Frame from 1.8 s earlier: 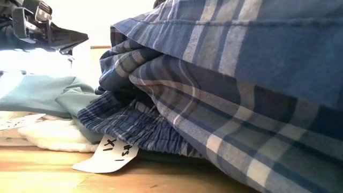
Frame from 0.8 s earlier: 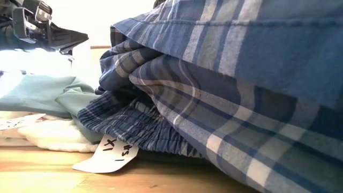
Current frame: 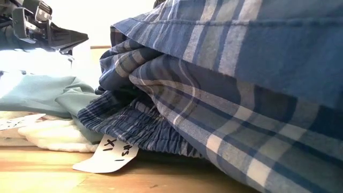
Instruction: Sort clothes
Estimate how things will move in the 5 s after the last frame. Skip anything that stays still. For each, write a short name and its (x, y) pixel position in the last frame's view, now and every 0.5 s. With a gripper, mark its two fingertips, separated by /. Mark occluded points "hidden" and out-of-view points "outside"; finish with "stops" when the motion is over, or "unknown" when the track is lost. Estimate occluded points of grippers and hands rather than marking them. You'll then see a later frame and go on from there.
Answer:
blue plaid garment: (247, 46) (247, 46) (247, 46) (247, 46) (247, 46) (247, 42) (249, 37) stops
robot's right gripper: outside outside outside outside (256, 16)/(253, 32) (271, 94)/(270, 94) (253, 23)/(253, 23) outside outside outside (149, 43)/(150, 44)

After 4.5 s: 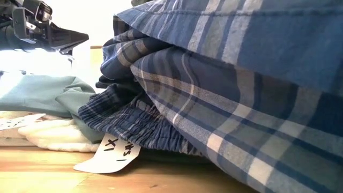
blue plaid garment: (249, 36) (249, 36) (249, 36) (249, 36) (249, 36) (249, 36) (252, 13) (285, 61) (289, 70) stops
blue plaid pants with elastic waistband: (219, 109) (219, 109) (219, 109) (219, 109) (219, 109) (219, 109) (212, 86) (198, 88) (196, 91) stops
sage green garment: (72, 110) (72, 110) (72, 110) (72, 110) (72, 110) (72, 110) (69, 112) (60, 112) stops
cream white garment: (49, 132) (49, 132) (49, 132) (49, 132) (49, 132) (49, 132) (41, 133) (29, 133) stops
robot's right gripper: outside (149, 43)/(150, 44) (137, 49)/(141, 49) (160, 38)/(163, 41) outside (241, 34)/(233, 37) (230, 112)/(228, 111) (215, 57)/(215, 57) outside outside (138, 29)/(139, 29)

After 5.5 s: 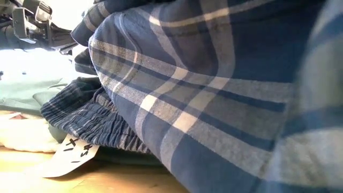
robot's right gripper: (155, 91)/(155, 91) (165, 42)/(168, 44) (205, 50)/(205, 52) (190, 58)/(191, 59) outside (147, 66)/(148, 66) (161, 101)/(163, 100) (164, 59)/(166, 59) (188, 9)/(186, 11) (238, 37)/(232, 45) (257, 87)/(245, 94)

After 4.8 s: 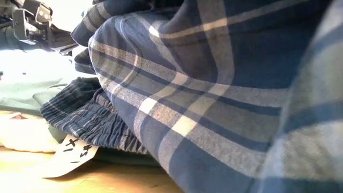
blue plaid garment: (288, 73) (276, 67) (247, 51) (257, 36) (272, 27) (295, 27) (293, 32) (284, 38) (286, 38) (288, 38) (293, 42)
blue plaid pants with elastic waistband: (195, 94) (185, 86) (185, 113) (188, 104) (190, 98) (190, 98) (190, 100) (190, 103) (190, 103) (188, 102) (174, 102)
sage green garment: (60, 112) (55, 112) (46, 108) (46, 108) (46, 108) (46, 108) (46, 108) (46, 108) (46, 108) (46, 108) hidden
cream white garment: (29, 133) (24, 133) (21, 133) (21, 133) (21, 133) (21, 133) (21, 133) (21, 133) (21, 133) (21, 133) hidden
robot's right gripper: (247, 59)/(241, 67) (257, 131)/(249, 130) outside outside outside outside (226, 2)/(226, 2) (265, 30)/(257, 38) outside (288, 60)/(278, 63) (263, 123)/(261, 122)

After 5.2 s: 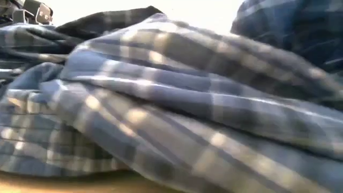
blue plaid garment: (295, 43) (286, 40) (244, 29) (209, 21) hidden hidden hidden hidden hidden hidden hidden
robot's right gripper: (249, 128)/(251, 128) (232, 68)/(232, 68) outside outside (160, 67)/(160, 67) (172, 75)/(174, 74) (162, 30)/(165, 31) (134, 68)/(137, 71) (150, 89)/(154, 90) (180, 28)/(182, 30) (238, 56)/(240, 56)

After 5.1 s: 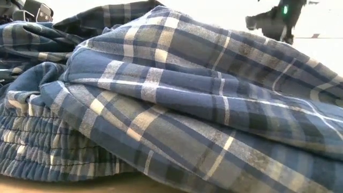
robot's right gripper: (241, 67)/(246, 66) (231, 89)/(237, 87) (212, 27)/(212, 28) (218, 23)/(218, 23) (233, 87)/(238, 87) (217, 90)/(217, 90) (189, 12)/(189, 12) (153, 68)/(153, 68) (162, 87)/(163, 87) (191, 28)/(192, 29) (177, 28)/(179, 29)

